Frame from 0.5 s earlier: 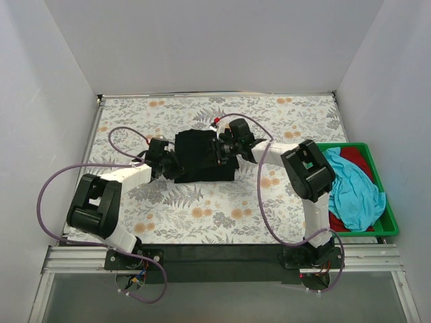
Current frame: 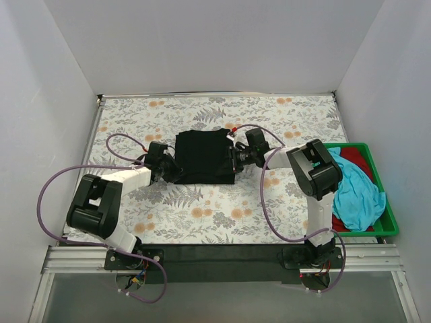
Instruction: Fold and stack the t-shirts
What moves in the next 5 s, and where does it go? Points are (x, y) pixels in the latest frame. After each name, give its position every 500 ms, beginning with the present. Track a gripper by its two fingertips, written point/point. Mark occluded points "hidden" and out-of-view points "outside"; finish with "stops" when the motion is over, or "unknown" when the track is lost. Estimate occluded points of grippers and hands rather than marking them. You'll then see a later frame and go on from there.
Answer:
black t-shirt: (205, 157) (204, 158) (204, 158) (204, 158) (204, 157) (204, 157) (204, 157) (215, 152) (263, 135) (303, 125) (322, 126)
robot's left gripper: (183, 176)/(186, 173) (181, 179)/(185, 176) (177, 154)/(185, 148) (178, 144)/(186, 139) (167, 135)/(185, 126) (151, 161)/(172, 152) (150, 165)/(171, 156) (149, 164)/(170, 156) (148, 168)/(169, 159) (149, 172)/(170, 164) (149, 173)/(170, 164)
robot's right gripper: (215, 174)/(217, 174) (222, 183)/(223, 183) (220, 149)/(221, 149) (221, 139)/(223, 139) (230, 138)/(236, 138) (227, 163)/(237, 162) (220, 164)/(230, 163) (233, 153)/(234, 153) (299, 120)/(300, 120) (322, 120)/(323, 120) (342, 127)/(348, 125)

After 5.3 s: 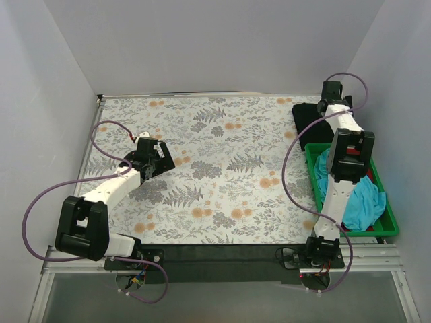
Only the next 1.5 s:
robot's left gripper: (151, 173)/(171, 164) (133, 146)/(156, 134) (93, 168)/(114, 152) (96, 168)/(119, 153)
robot's right gripper: (336, 124)/(351, 121) (332, 106)/(360, 111) (329, 141)/(363, 146) (327, 150)/(360, 155)

